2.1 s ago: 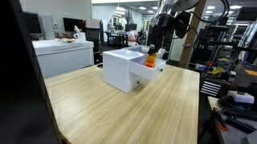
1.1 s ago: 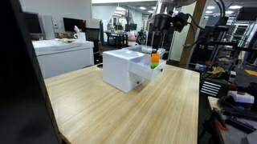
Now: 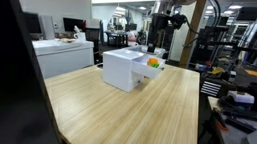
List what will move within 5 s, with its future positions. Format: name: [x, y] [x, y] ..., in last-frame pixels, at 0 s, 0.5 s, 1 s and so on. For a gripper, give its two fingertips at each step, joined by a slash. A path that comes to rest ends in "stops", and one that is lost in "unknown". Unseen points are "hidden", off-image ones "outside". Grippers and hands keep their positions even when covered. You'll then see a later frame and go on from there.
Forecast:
white drawer with black knob: [148, 67] [147, 68] [145, 69] [144, 70] [144, 70] [144, 70] [145, 70] stops
gripper: [152, 53]/[149, 52] [151, 56]/[149, 56] [149, 57]/[148, 57] [146, 56]/[146, 56] [144, 60]/[143, 60] [145, 60]/[144, 60] [146, 60]/[146, 60] [149, 60]/[149, 60] [149, 60]/[149, 60] [150, 60]/[150, 61] [151, 55]/[151, 55]

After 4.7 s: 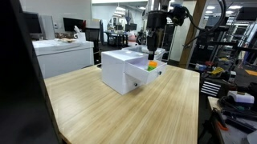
orange and green toy block stack: [152, 67] [152, 67] [152, 67] [151, 67] [149, 66] [142, 64] [136, 62] [135, 61] stops
white drawer cabinet: [122, 71] [122, 71] [122, 71] [122, 71] [121, 70] [117, 69] [114, 68] stops
white drawer with black knob: [146, 70] [146, 70] [146, 70] [146, 70] [143, 69] [135, 67] [129, 65] stops
gripper: [151, 60]/[151, 60] [154, 52]/[154, 52] [167, 55]/[167, 55] [173, 68]/[173, 68] [162, 75]/[162, 75] [153, 71]/[153, 72] [145, 67]/[145, 67] [151, 70]/[151, 70] [145, 62]/[145, 63] [140, 56]/[140, 56] [143, 59]/[142, 59]

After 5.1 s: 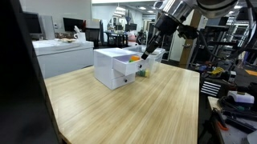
orange and green toy block stack: [134, 60] [133, 60] [129, 58] [127, 57] [126, 57] [125, 57] [123, 55] [120, 54] [119, 54] stops
white drawer cabinet: [114, 68] [114, 68] [112, 67] [111, 66] [111, 66] [110, 66] [108, 65] [106, 64] [104, 64] stops
white drawer with black knob: [128, 64] [127, 64] [123, 62] [120, 61] [119, 60] [118, 60] [115, 58] [112, 57] [110, 57] stops
gripper: [143, 59]/[143, 59] [147, 61]/[147, 61] [142, 63]/[142, 64] [133, 56]/[133, 56] [133, 56]/[133, 56] [136, 60]/[136, 60] [131, 60]/[131, 61] [128, 58]/[127, 59] [125, 57]/[125, 57] [121, 44]/[121, 44] [120, 49]/[120, 49]

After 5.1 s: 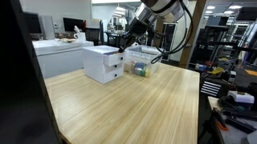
gripper: [120, 52]/[120, 52] [120, 54]/[119, 54] [119, 48]/[119, 48] [124, 45]/[123, 45] [130, 50]/[130, 50] [130, 56]/[130, 56] [125, 57]/[124, 57] [123, 52]/[122, 52] [121, 47]/[120, 47] [122, 52]/[122, 52] [124, 54]/[123, 54]

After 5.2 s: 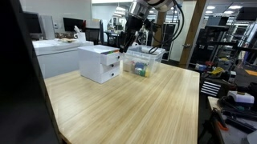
orange and green toy block stack: [114, 53] [114, 53] [114, 53] [116, 54] [119, 55] [121, 56] [124, 56] [122, 56] [120, 56] [118, 57] [117, 57]
white drawer cabinet: [99, 64] [100, 63] [100, 63] [101, 64] [103, 64] [105, 65] [108, 66] [106, 66] [105, 67] [103, 67] [102, 67]
white drawer with black knob: [105, 56] [106, 56] [106, 56] [107, 56] [110, 57] [112, 58] [115, 59] [114, 59] [112, 59] [110, 59] [109, 59]
gripper: [124, 52]/[121, 52] [125, 48]/[117, 49] [124, 50]/[115, 51] [123, 52]/[115, 53] [125, 53]/[117, 54] [129, 55]/[121, 55] [133, 56]/[125, 55] [131, 54]/[124, 54] [130, 53]/[122, 52] [127, 53]/[123, 53] [124, 51]/[124, 51]

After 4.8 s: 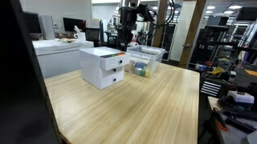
orange and green toy block stack: [117, 57] [117, 57] [117, 57] [123, 60] [130, 62] [132, 62] [125, 58] [123, 57] [124, 57] [125, 57] [126, 58]
white drawer cabinet: [102, 67] [102, 67] [103, 67] [110, 69] [117, 70] [119, 70] [110, 67] stops
white drawer with black knob: [109, 59] [109, 59] [109, 60] [116, 61] [123, 63] [125, 63] [116, 60] [114, 59] [114, 59] [116, 59] [117, 59]
gripper: [125, 52]/[123, 52] [124, 54]/[124, 54] [123, 55]/[123, 54] [132, 57]/[131, 57] [141, 59]/[141, 59] [143, 59]/[142, 58] [132, 54]/[131, 54] [129, 53]/[127, 54] [131, 54]/[128, 56] [131, 56]/[129, 58] [132, 58]/[130, 59]

